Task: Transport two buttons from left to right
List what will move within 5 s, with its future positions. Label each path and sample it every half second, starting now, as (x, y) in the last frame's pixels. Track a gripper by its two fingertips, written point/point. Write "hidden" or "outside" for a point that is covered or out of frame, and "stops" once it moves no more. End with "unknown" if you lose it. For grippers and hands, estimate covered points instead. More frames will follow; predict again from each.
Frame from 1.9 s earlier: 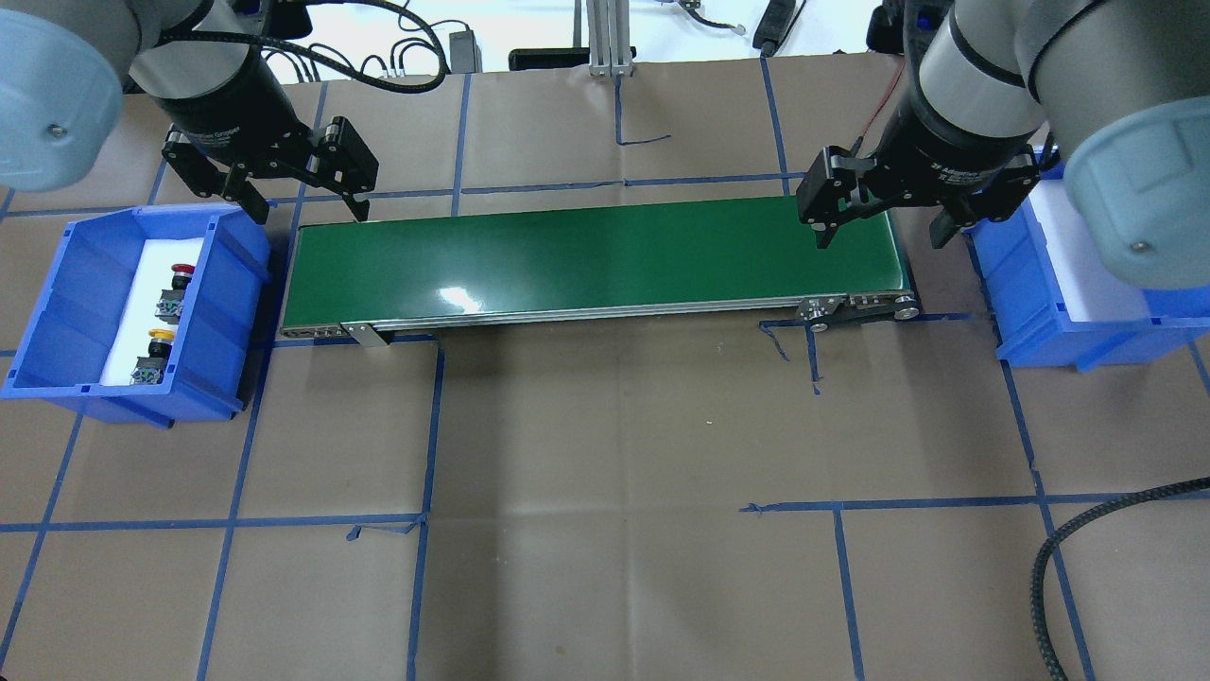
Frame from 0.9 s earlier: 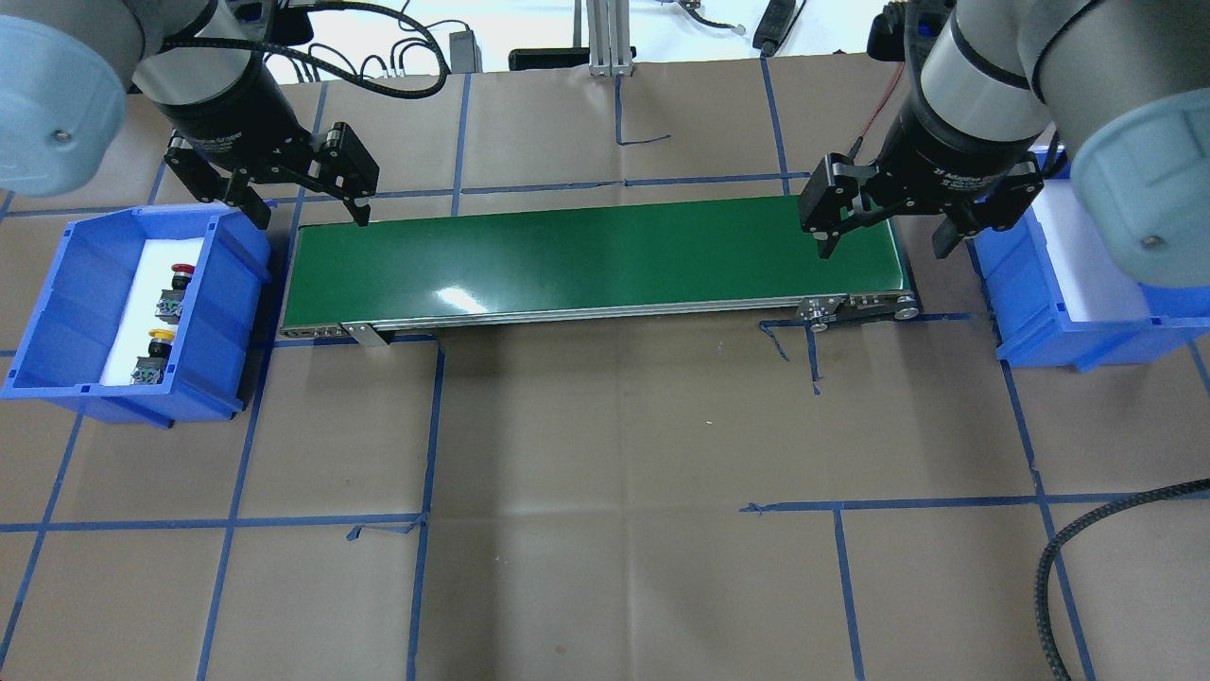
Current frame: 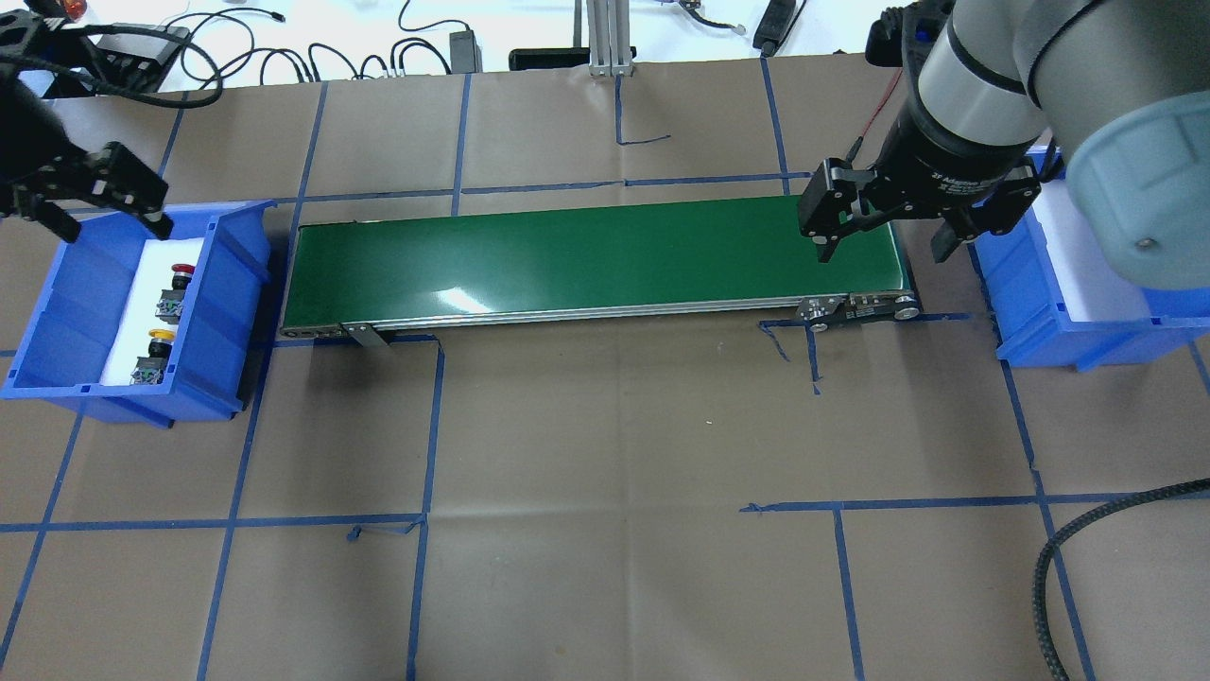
yellow-capped push button: (155, 358) (155, 358) (155, 358) (155, 358) (155, 358) (155, 358) (154, 357) (148, 351) (100, 308) (101, 272) (133, 240)
robot's left gripper: (76, 236)/(163, 233) outside/(32, 285) outside/(75, 316) (60, 344)/(130, 343) (107, 364)/(171, 364) (123, 369)/(185, 369) (132, 368)/(183, 367) (144, 353)/(172, 352) (95, 307)/(126, 307) (46, 284)/(79, 283) (84, 252)/(118, 248)

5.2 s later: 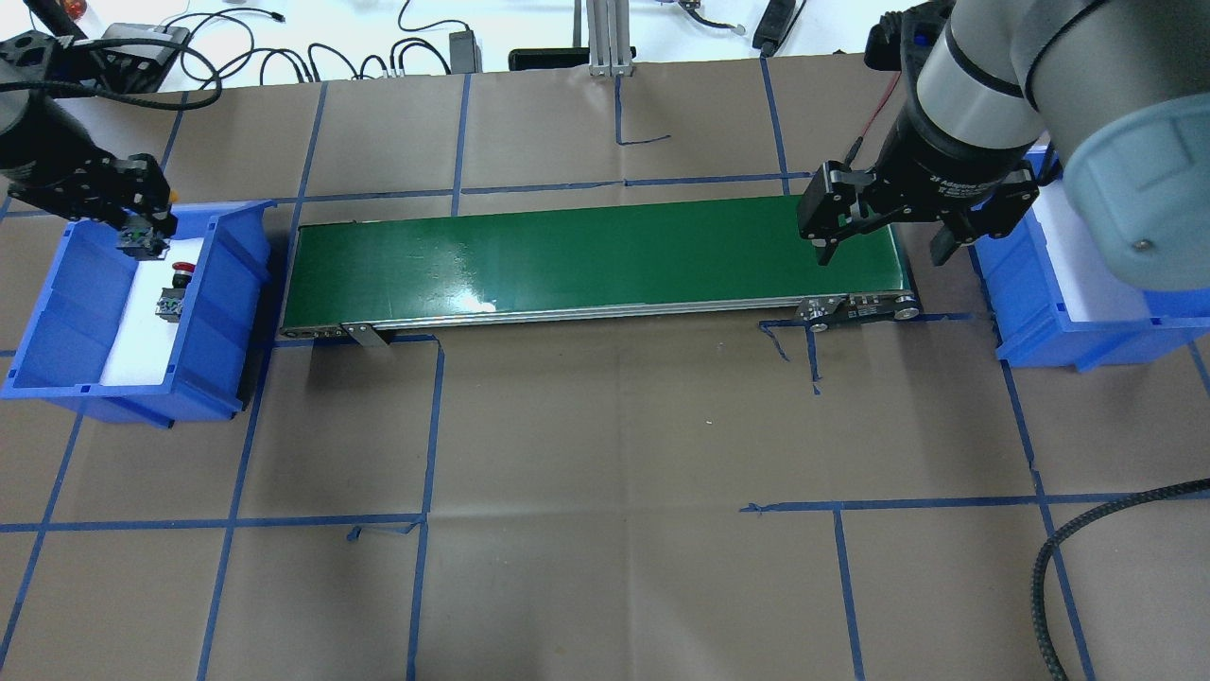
yellow-capped push button: (146, 227) (257, 225) (318, 249) (345, 262) (357, 267) (376, 265) (391, 264) (407, 263) (424, 262) (440, 261) (456, 259)
robot's left gripper: (139, 231)/(173, 227) (255, 229)/(288, 225) (307, 254)/(338, 249) (334, 268)/(363, 264) (319, 263)/(369, 254) (273, 221)/(346, 210) (231, 195)/(311, 182) (153, 195)/(231, 187) (52, 223)/(126, 220) (42, 243)/(111, 242) (78, 249)/(144, 246)

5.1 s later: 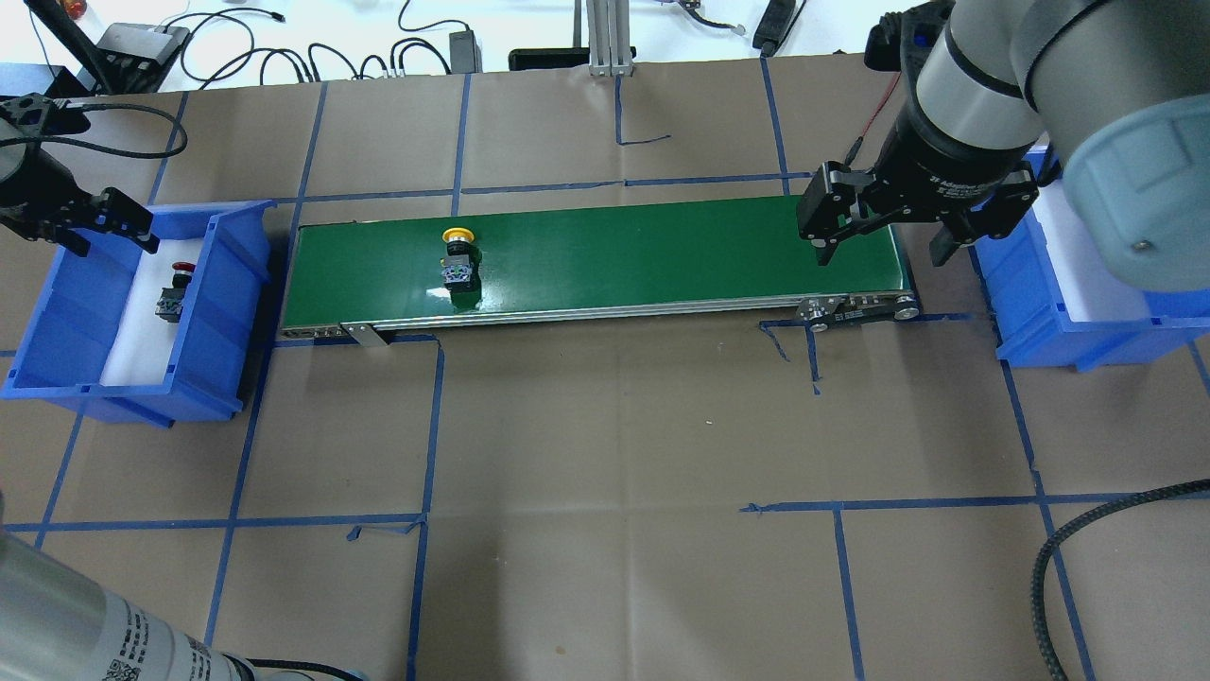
yellow-capped push button: (458, 259) (474, 259) (489, 257) (506, 256) (524, 255) (541, 254) (558, 253) (575, 252) (593, 251) (611, 250) (628, 249)
red-capped push button: (174, 293) (174, 293) (174, 293) (174, 293) (166, 285) (113, 268) (87, 254) (160, 226) (255, 229) (322, 245) (338, 260)
robot's left gripper: (84, 250)/(149, 246) (122, 259)/(185, 257) (144, 284)/(204, 282) (158, 290)/(205, 289) (162, 281)/(188, 280) (106, 264)/(135, 264) (61, 247)/(94, 246) (145, 216)/(179, 214) (269, 219)/(301, 215) (313, 243)/(342, 240) (325, 260)/(353, 257)

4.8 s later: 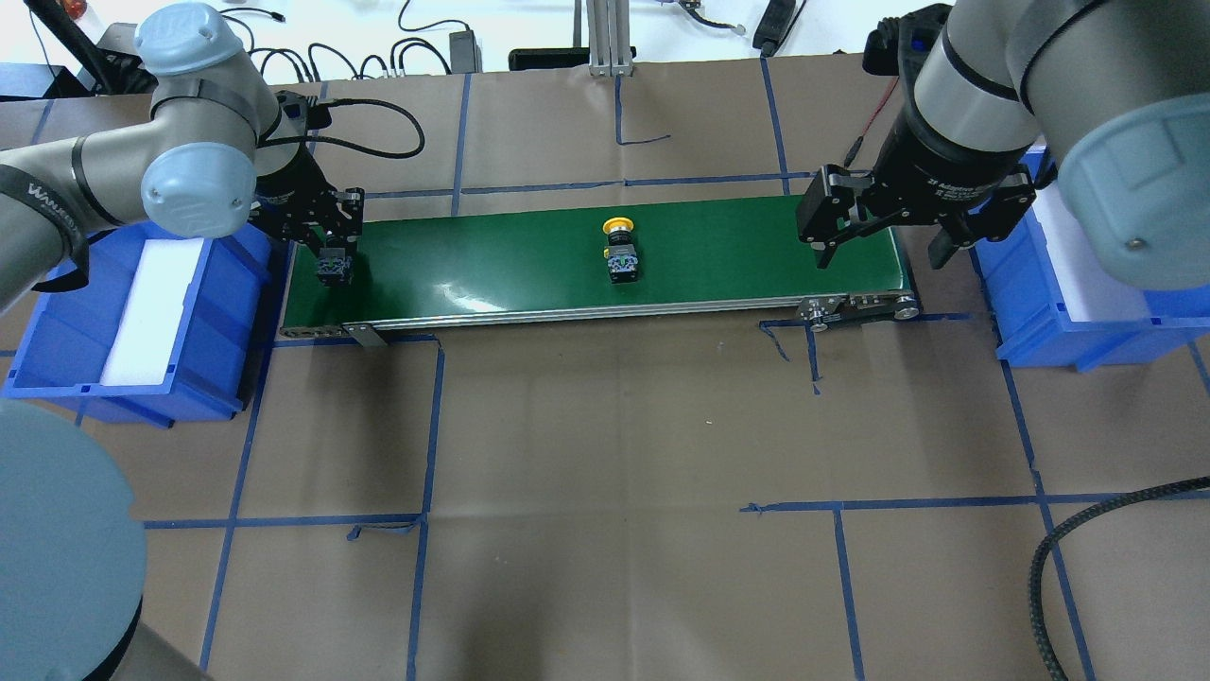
yellow-capped push button: (620, 250) (638, 248) (656, 246) (673, 246) (690, 245) (708, 244) (725, 242) (743, 242) (762, 240) (779, 239) (796, 237)
red-capped push button: (335, 255) (343, 265) (359, 265) (376, 264) (393, 263) (411, 262) (428, 261) (444, 260) (463, 259) (480, 258) (496, 257)
robot's left gripper: (323, 253)/(351, 250) (325, 260)/(354, 258) (275, 217)/(346, 210) (245, 192)/(327, 184) (279, 215)/(368, 210) (271, 236)/(363, 230) stops
robot's right gripper: (824, 258)/(928, 260) (824, 259)/(928, 260) (824, 259)/(928, 260) (822, 258)/(926, 260) (810, 234)/(908, 236) (781, 187)/(866, 188) (754, 169)/(829, 169) (724, 197)/(795, 200) (729, 231)/(799, 232) (740, 233)/(807, 231) (753, 238)/(812, 235)

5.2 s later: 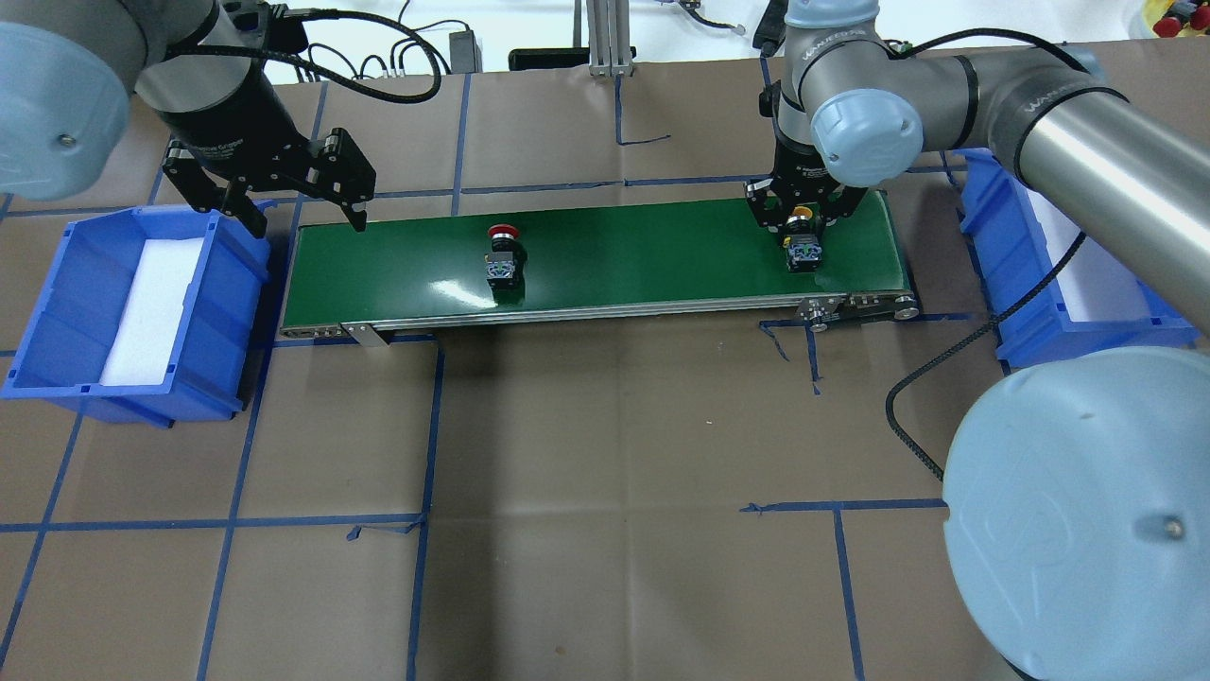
yellow-capped push button: (804, 236) (852, 213) (973, 166) (1116, 171) (1133, 236) (1092, 279) (1080, 294) stops
red-capped push button: (503, 257) (518, 255) (536, 255) (554, 253) (572, 253) (589, 251) (607, 250) (623, 250) (641, 248) (656, 247) (671, 246)
robot's right gripper: (780, 239)/(821, 235) (831, 214)/(863, 210) (958, 148)/(994, 142) (1094, 168)/(1134, 162) (1116, 232)/(1152, 228) (1070, 275)/(1101, 273) (1056, 297)/(1086, 295) (1059, 273)/(1130, 267) (1100, 205)/(1183, 195) (987, 158)/(1074, 145) (835, 164)/(924, 157)

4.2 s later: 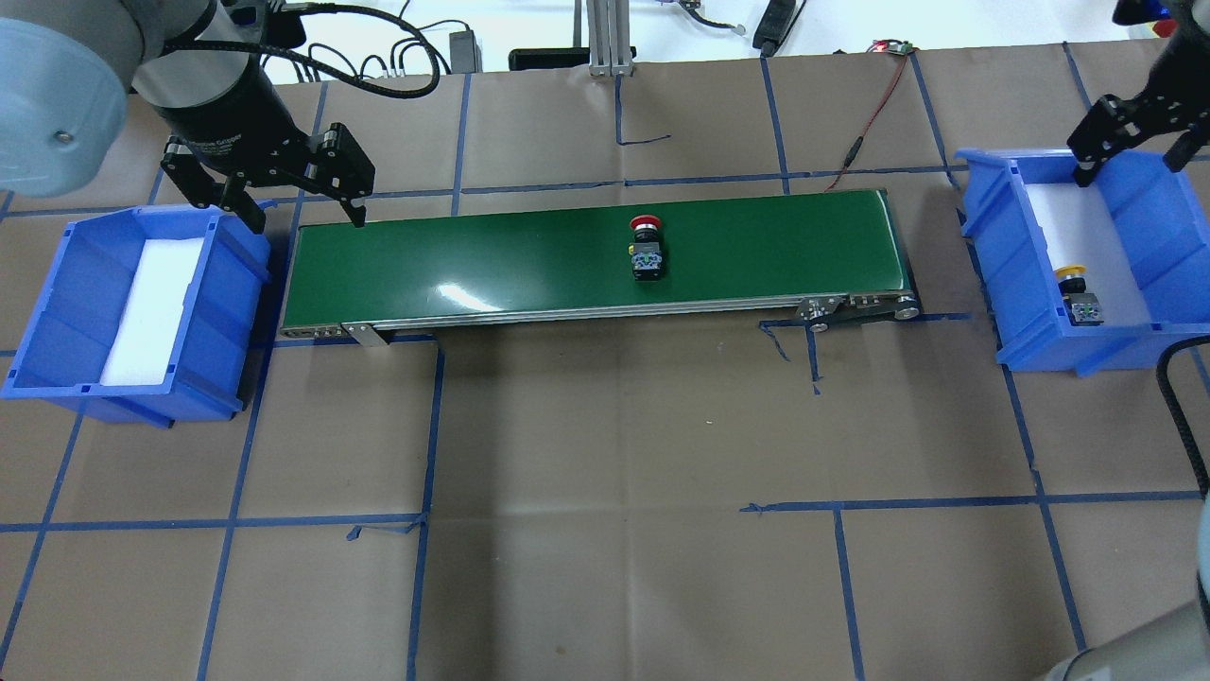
red-capped push button: (647, 248) (662, 246) (677, 245) (692, 244) (708, 243) (725, 242) (740, 241) (755, 240) (770, 240) (815, 235) (965, 193)
robot's right gripper: (1079, 178)/(1164, 164) (911, 156)/(1000, 146) (820, 167)/(907, 161) (782, 192)/(862, 192) (768, 203)/(843, 206) (746, 206)/(818, 210) (739, 207)/(809, 212) (731, 220)/(799, 227) (737, 244)/(802, 249) (796, 243)/(829, 243) (915, 180)/(951, 180)

